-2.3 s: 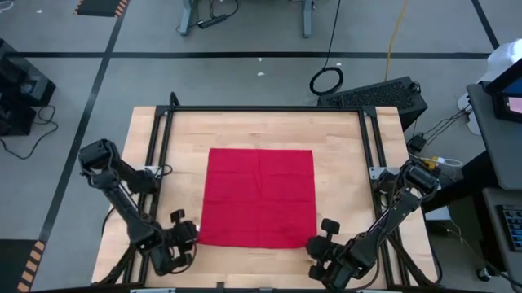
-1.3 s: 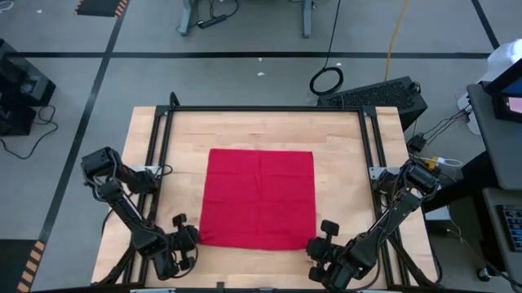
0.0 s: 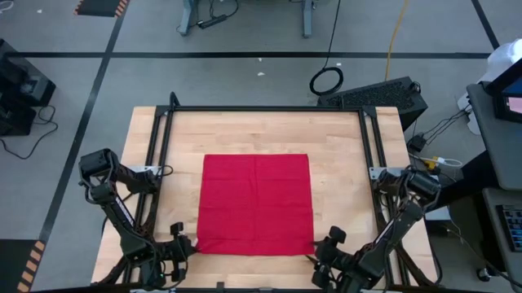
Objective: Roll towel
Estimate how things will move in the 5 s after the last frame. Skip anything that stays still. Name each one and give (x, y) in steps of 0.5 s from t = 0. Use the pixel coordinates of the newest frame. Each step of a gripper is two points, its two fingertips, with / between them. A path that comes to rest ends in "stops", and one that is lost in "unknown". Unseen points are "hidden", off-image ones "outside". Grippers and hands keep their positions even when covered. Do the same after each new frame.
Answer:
robot's left gripper: (198, 252)/(198, 252) (198, 252)/(198, 252) (198, 252)/(198, 253) (197, 251)/(198, 257) (193, 239)/(195, 249) (194, 238)/(196, 248) (196, 258)/(195, 269) (201, 228)/(203, 238) (206, 242)/(205, 252) (202, 259)/(200, 271) (193, 261)/(194, 271)
robot's right gripper: (306, 255)/(311, 244) (306, 250)/(312, 237) (306, 245)/(307, 244) (304, 250)/(304, 250) (301, 257)/(301, 257) stops

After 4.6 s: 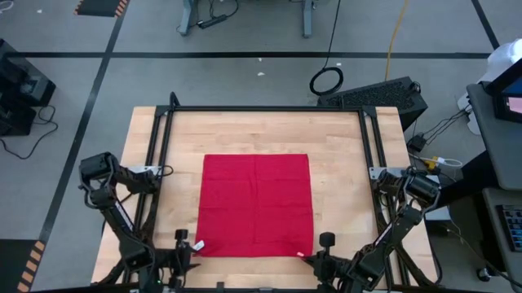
robot's left gripper: (201, 255)/(200, 266) (192, 258)/(193, 268) (189, 257)/(190, 267) (193, 256)/(194, 266) (197, 254)/(197, 264) (198, 258)/(198, 268) (203, 260)/(201, 271) (203, 273)/(199, 283) (207, 270)/(204, 280) stops

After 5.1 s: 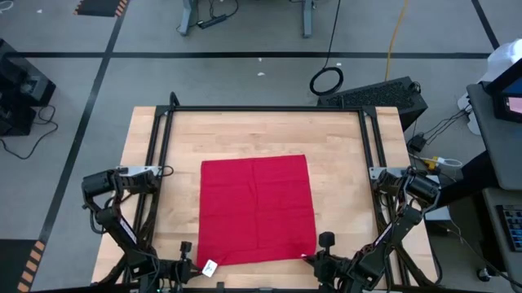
red towel: (255, 212) (253, 214) (252, 203) (250, 197) (250, 193) (250, 195) (250, 194) (250, 194) (254, 197) (259, 206) (264, 220)
robot's left gripper: (204, 274)/(204, 275) (194, 264)/(194, 264) (192, 225)/(193, 225) (195, 202)/(195, 202) (195, 187)/(195, 187) (196, 190)/(196, 191) (196, 188)/(197, 189) (196, 188)/(196, 188) (195, 209)/(195, 210) (193, 240)/(194, 240) (194, 233)/(194, 233)
robot's right gripper: (303, 258)/(303, 258) (305, 253)/(305, 253) (303, 230)/(303, 230) (300, 197)/(300, 197) (306, 181)/(306, 181) (300, 189)/(300, 189) (298, 186)/(298, 186) (298, 182)/(298, 182) (309, 214)/(309, 214) (327, 232)/(327, 232) (328, 230)/(328, 230)

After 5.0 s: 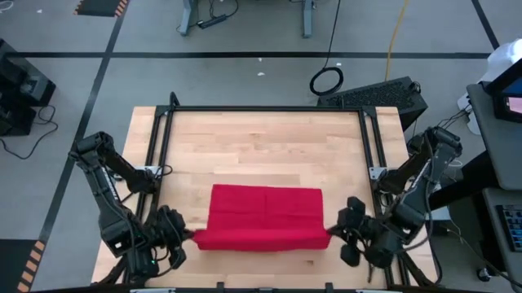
robot's left gripper: (194, 233)/(194, 233) (200, 207)/(200, 208) (206, 201)/(207, 202) (205, 199)/(205, 200) (207, 200)/(207, 201) (208, 196)/(209, 197) (209, 192)/(210, 193) (213, 187)/(213, 187) (215, 186)/(215, 186) (214, 184)/(216, 187) (204, 174)/(210, 181)
robot's right gripper: (328, 230)/(328, 230) (326, 210)/(326, 210) (325, 204)/(325, 204) (323, 199)/(323, 199) (322, 196)/(322, 196) (321, 194)/(321, 194) (321, 195)/(321, 195) (321, 194)/(321, 194) (321, 195)/(322, 193) (323, 197)/(326, 191) (316, 203)/(319, 197)

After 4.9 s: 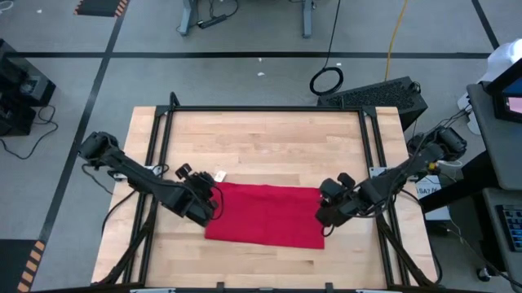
robot's left gripper: (207, 177)/(212, 184) (224, 189)/(229, 195) (239, 188)/(243, 195) (249, 208)/(250, 209) (252, 210)/(252, 210) (260, 220)/(260, 221) (257, 227)/(257, 228) (245, 230)/(245, 231) (254, 214)/(254, 214) (250, 205)/(250, 206) (249, 209)/(249, 209)
robot's right gripper: (317, 200)/(321, 195) (308, 210)/(310, 205) (303, 204)/(303, 203) (304, 223)/(304, 223) (302, 229)/(302, 229) (288, 233)/(288, 233) (277, 232)/(277, 232) (279, 232)/(279, 232) (270, 219)/(270, 219) (271, 211)/(271, 211) (271, 215)/(271, 215)

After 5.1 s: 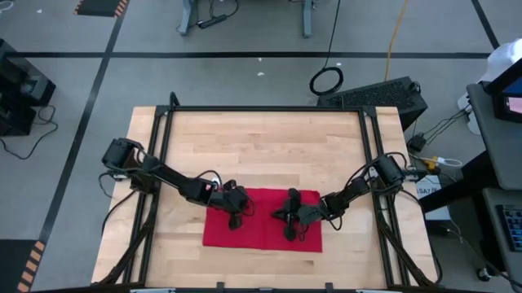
robot's left gripper: (249, 208)/(249, 209) (238, 217)/(238, 218) (227, 231)/(227, 232) (228, 233)/(228, 233) (221, 247)/(221, 248) (225, 258)/(227, 260) (224, 248)/(227, 260) stops
robot's right gripper: (271, 216)/(271, 216) (275, 229)/(275, 229) (284, 243)/(284, 243) (285, 240)/(285, 240) (318, 248)/(318, 248) (326, 257)/(324, 248) (329, 274)/(326, 262) (325, 269)/(323, 259) stops

